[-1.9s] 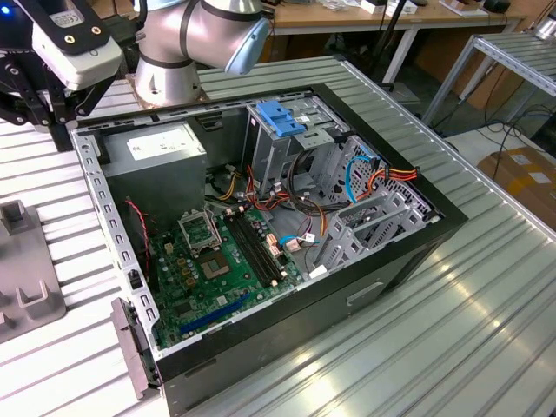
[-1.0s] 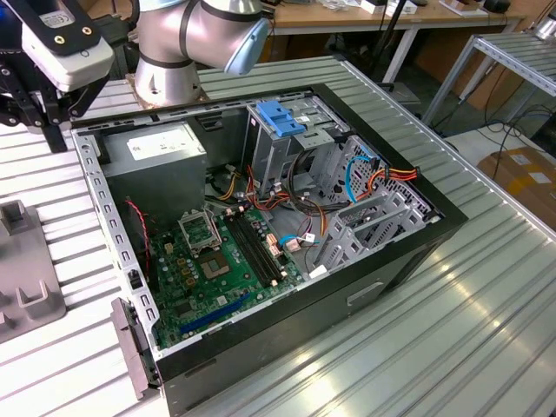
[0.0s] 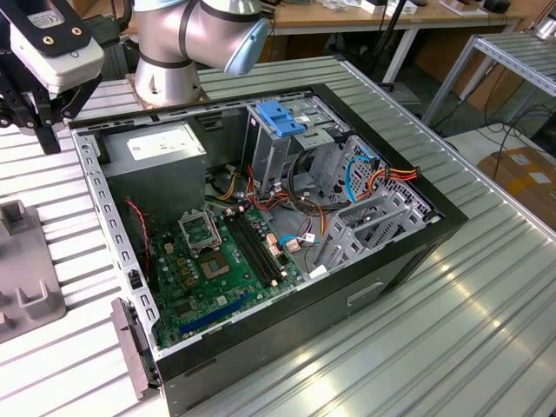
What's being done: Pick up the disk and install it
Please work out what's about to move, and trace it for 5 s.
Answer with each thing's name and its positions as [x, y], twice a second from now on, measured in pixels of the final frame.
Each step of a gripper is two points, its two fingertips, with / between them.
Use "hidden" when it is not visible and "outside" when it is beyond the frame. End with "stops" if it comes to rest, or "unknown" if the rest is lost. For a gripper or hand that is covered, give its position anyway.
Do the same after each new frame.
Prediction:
gripper: [55, 151]/[55, 151] [52, 152]/[52, 152] [49, 152]/[49, 152] [47, 153]/[47, 153] [45, 153]/[45, 153] [43, 153]/[43, 153] [41, 154]/[40, 154] [37, 155]/[36, 155] [35, 155]/[34, 155] [32, 156]/[32, 156] [25, 157]/[25, 157]

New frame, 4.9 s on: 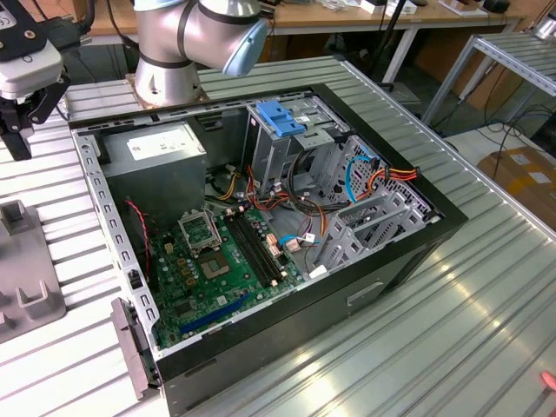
gripper: [25, 157]/[25, 157] [24, 157]/[24, 158] [23, 158]/[23, 158] [23, 158]/[23, 158] [21, 158]/[21, 158] [20, 158]/[20, 158] [19, 159]/[19, 159] [18, 159]/[17, 159] [16, 159]/[15, 159] stops

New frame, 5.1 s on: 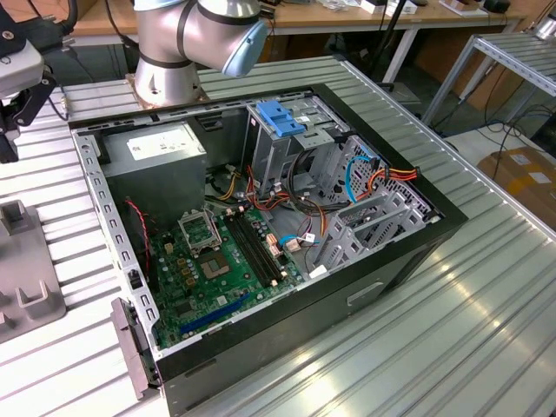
gripper: [13, 160]/[13, 160] [12, 160]/[12, 160] [10, 160]/[10, 160] [9, 161]/[9, 161] [7, 161]/[7, 161] [5, 161]/[5, 161] [2, 162]/[2, 162] outside outside stops

